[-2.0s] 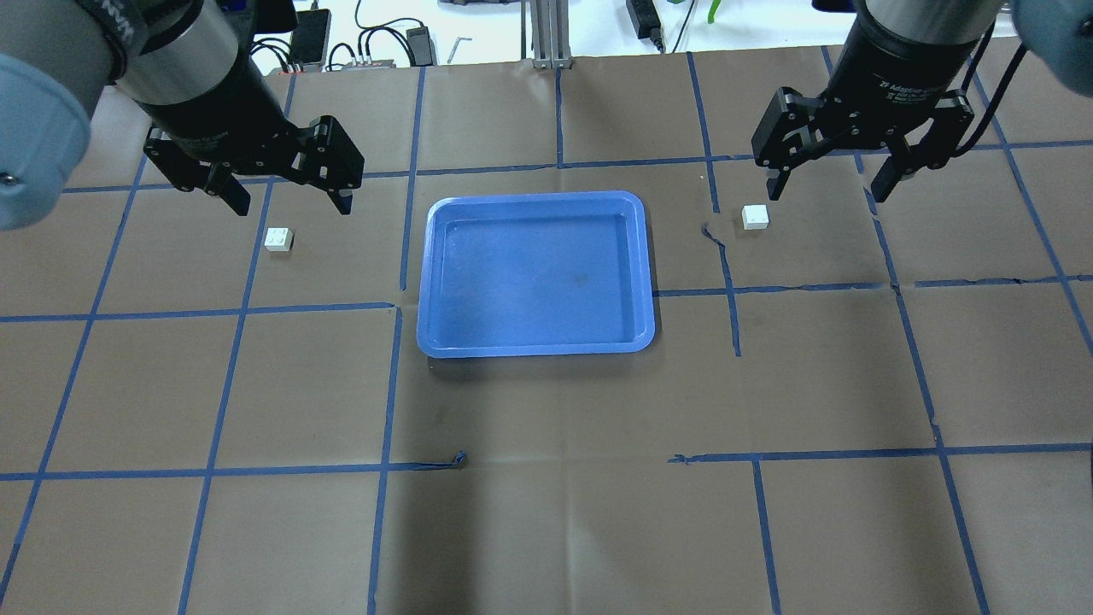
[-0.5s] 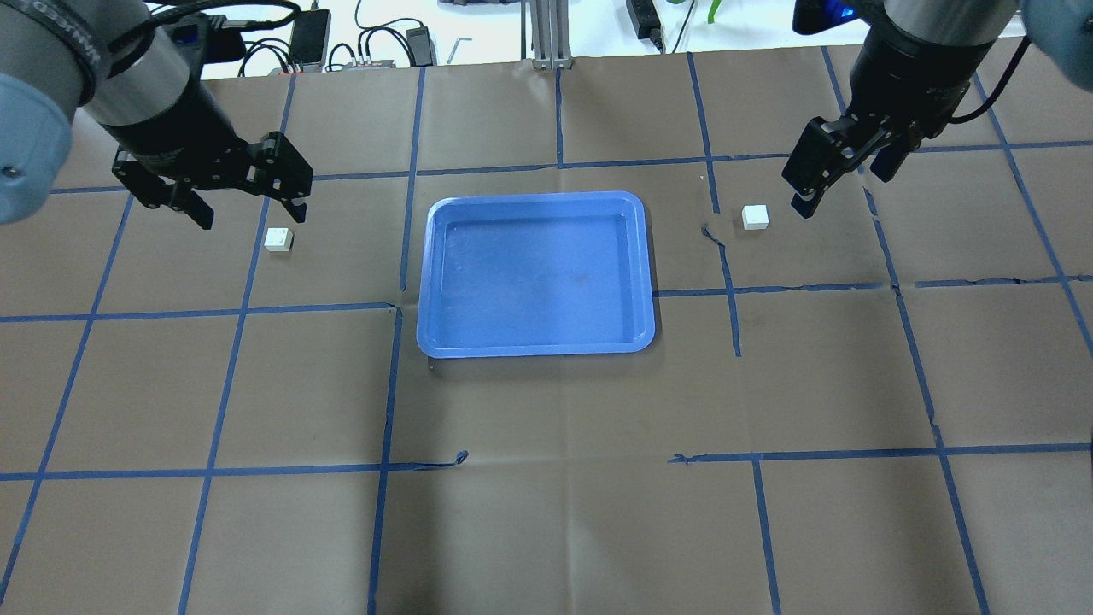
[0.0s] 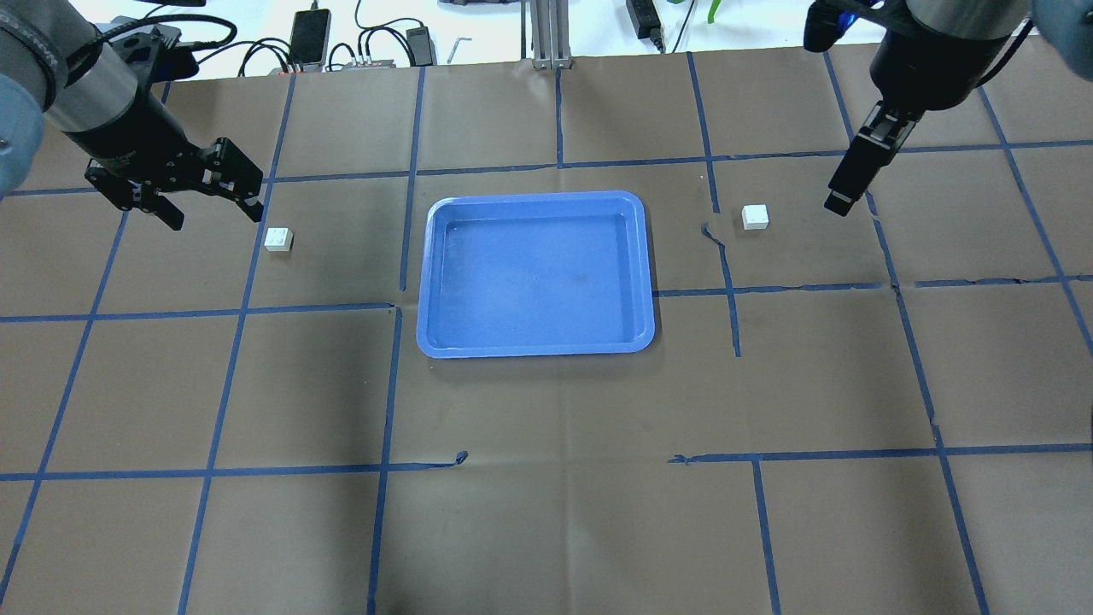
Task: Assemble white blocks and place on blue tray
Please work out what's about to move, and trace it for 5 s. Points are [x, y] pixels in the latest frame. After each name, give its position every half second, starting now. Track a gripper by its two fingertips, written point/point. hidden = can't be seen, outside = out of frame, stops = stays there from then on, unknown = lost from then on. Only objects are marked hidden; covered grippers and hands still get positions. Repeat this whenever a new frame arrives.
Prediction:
small white block: [278, 241] [278, 241] [278, 241] hidden hidden hidden hidden [528, 280] stops
small white block: [755, 217] [755, 217] [755, 217] [755, 217] [755, 217] [755, 218] [755, 219] [755, 220] [760, 211] [768, 195] [766, 199]
robot's left gripper: [191, 225]/[258, 219] [234, 232]/[289, 233] [254, 243]/[303, 245] [263, 243]/[299, 245] [272, 240]/[292, 241] [346, 234]/[365, 240] [458, 257]/[473, 272] [506, 271]/[511, 291] [524, 275]/[526, 296] [525, 276]/[527, 298] [520, 253]/[527, 301]
robot's right gripper: [859, 202]/[876, 143] [898, 153]/[874, 93] [846, 145]/[826, 89] [801, 185]/[789, 133] [775, 222]/[765, 173] [768, 239]/[758, 191] [763, 247]/[753, 204] [763, 241]/[754, 203] [758, 230]/[754, 211] [769, 207]/[765, 187] [773, 204]/[770, 183]

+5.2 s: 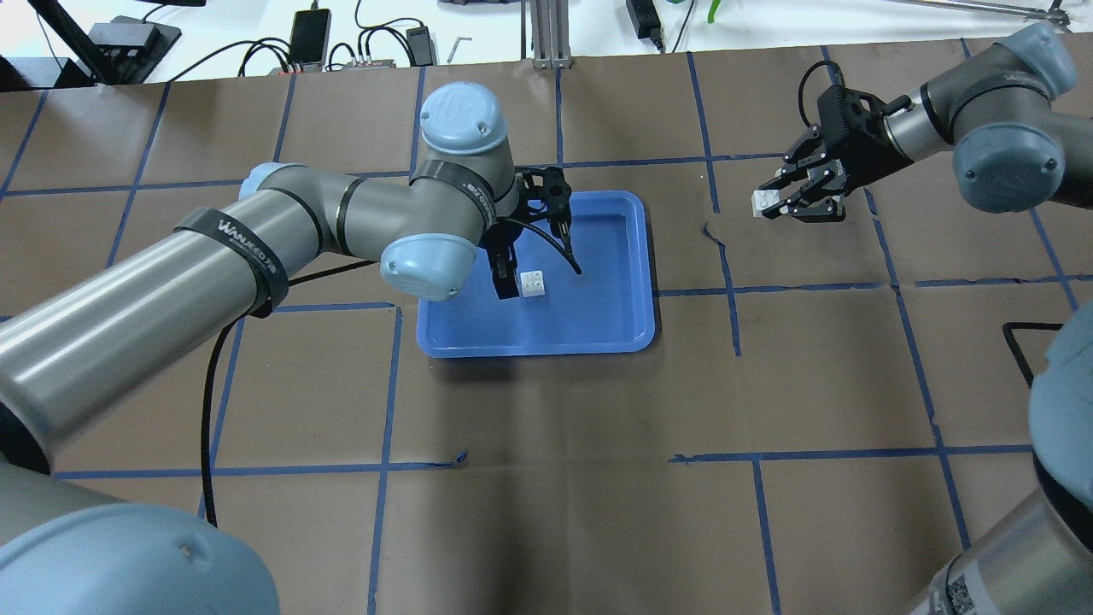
small white block: [765, 202] [696, 212] [598, 222] [561, 257] [560, 268] [557, 275] [553, 282] stops
robot's left gripper: [504, 242]/[511, 290] [447, 220]/[460, 274] [374, 224]/[401, 285] [275, 223]/[337, 270] [254, 231]/[343, 240] [252, 233]/[343, 229] stops
robot's right gripper: [764, 214]/[762, 194] [695, 224]/[695, 204] [598, 234]/[600, 213] [558, 267]/[561, 246] [557, 285]/[560, 265] [554, 292]/[556, 272] stops

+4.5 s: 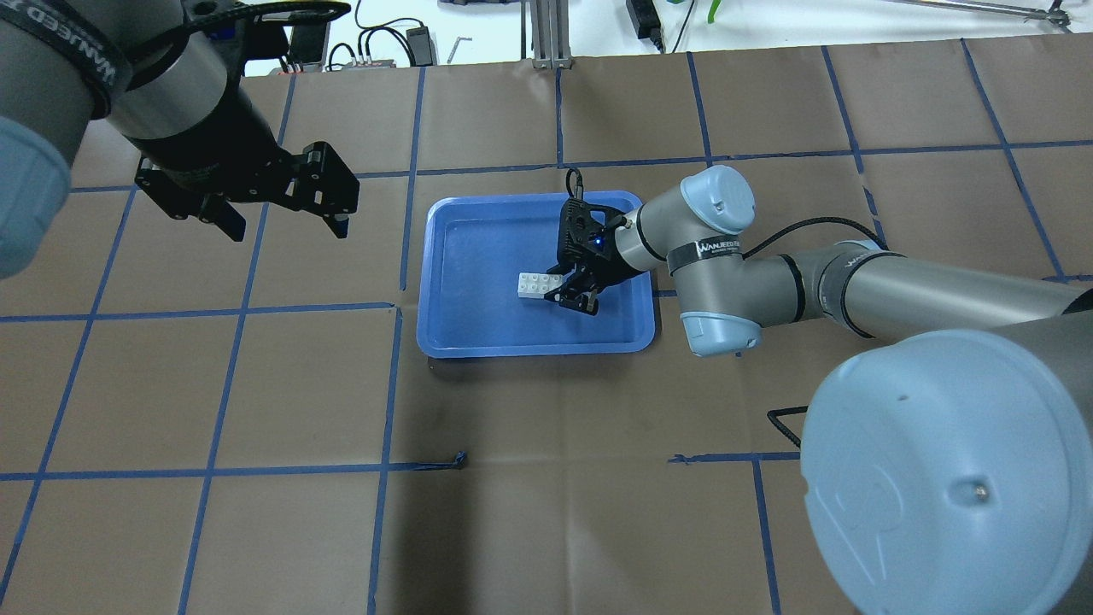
robot's right gripper: [550, 296]/[552, 276] [549, 297]/[551, 275] [549, 298]/[551, 275] [549, 298]/[553, 271] [560, 289]/[577, 239] [589, 264]/[616, 218] [657, 216]/[701, 181] [732, 171]/[807, 159] [759, 158]/[852, 160] [763, 181]/[858, 185] [763, 192]/[858, 196]

